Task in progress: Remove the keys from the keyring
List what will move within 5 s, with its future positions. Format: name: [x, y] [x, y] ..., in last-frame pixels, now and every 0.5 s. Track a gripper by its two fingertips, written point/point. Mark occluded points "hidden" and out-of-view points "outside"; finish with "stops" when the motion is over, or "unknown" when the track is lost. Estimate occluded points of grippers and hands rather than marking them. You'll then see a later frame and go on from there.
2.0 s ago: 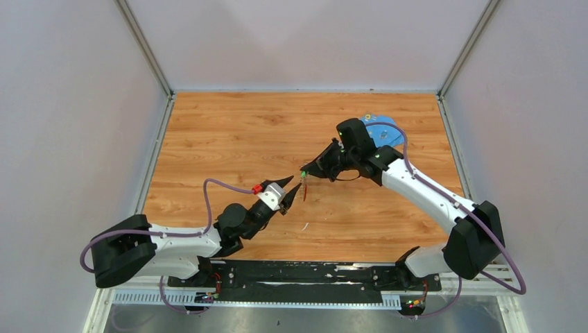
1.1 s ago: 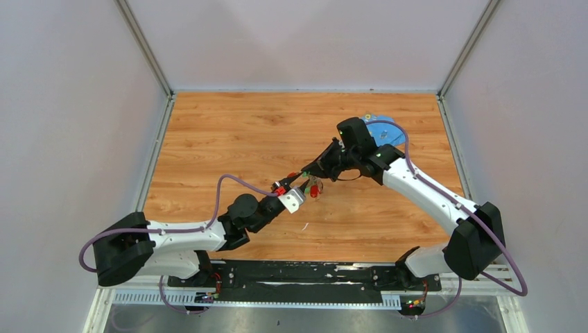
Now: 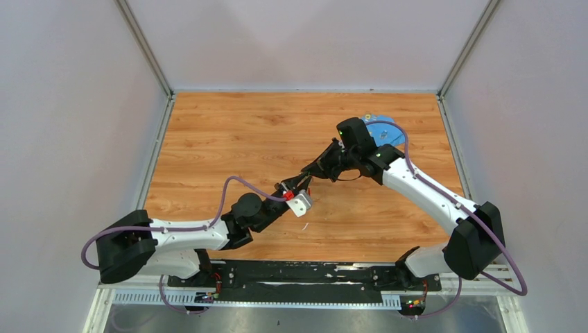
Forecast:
robot's left gripper: [309, 172]/[312, 176] [310, 172]/[311, 175] [310, 172]/[310, 172] [304, 180]/[304, 180] [298, 179]/[298, 179] [296, 175]/[296, 175] stops
robot's right gripper: [303, 171]/[303, 171] [304, 171]/[304, 171] [304, 170]/[305, 172] [305, 171]/[320, 183] [321, 189]/[336, 183] [305, 194]/[312, 181] [301, 188]/[306, 176] [296, 186]/[301, 177] stops

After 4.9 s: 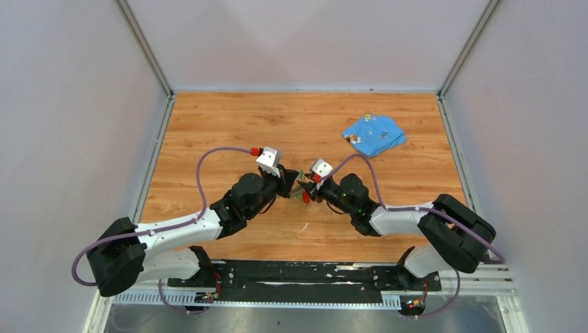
key with green tag: [300, 176] [300, 176] [300, 176] [299, 174] [297, 173] [294, 171] [299, 177] [301, 185] [304, 193] stops
robot's left gripper: [297, 171]/[297, 171] [297, 171]/[297, 171] [297, 171]/[297, 171] [298, 170]/[298, 170] [293, 169]/[293, 169] [289, 165]/[289, 165] [295, 170]/[295, 170] [300, 178]/[300, 178] [303, 186]/[303, 186] stops
robot's right gripper: [298, 181]/[303, 175] [301, 185]/[307, 177] [300, 181]/[306, 174] [299, 180]/[303, 175] [301, 178]/[301, 178] [301, 178]/[301, 178] [303, 183]/[303, 183] [305, 187]/[305, 187] [308, 196]/[311, 193] [310, 196]/[316, 191] [313, 201]/[319, 195]

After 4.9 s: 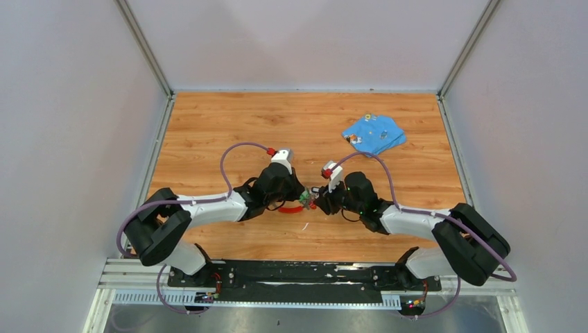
large metal keyring with red handle: [293, 201] [293, 201] [293, 201] [293, 201] [292, 200] [292, 197] [300, 198] [328, 195] [336, 194] stops
key with green tag: [305, 196] [306, 194] [305, 192] [305, 192] [303, 190] [300, 189] [295, 182] [269, 177] [259, 183] stops
robot's left gripper: [303, 188]/[303, 188] [304, 186]/[304, 186] [303, 184]/[303, 184] [303, 184]/[303, 184] [301, 182]/[301, 182] [297, 182]/[297, 182] [293, 175]/[293, 175] [263, 168]/[263, 168] [250, 175]/[256, 173] [240, 151]/[267, 150] [239, 140]/[267, 141]
robot's right gripper: [313, 201]/[319, 195] [312, 196]/[316, 190] [309, 195]/[313, 191] [310, 196]/[313, 193] [311, 194]/[311, 194] [311, 191]/[311, 191] [316, 191]/[316, 191] [352, 187]/[352, 187] [357, 182]/[365, 182] [348, 157]/[376, 157] [347, 135]/[376, 136]

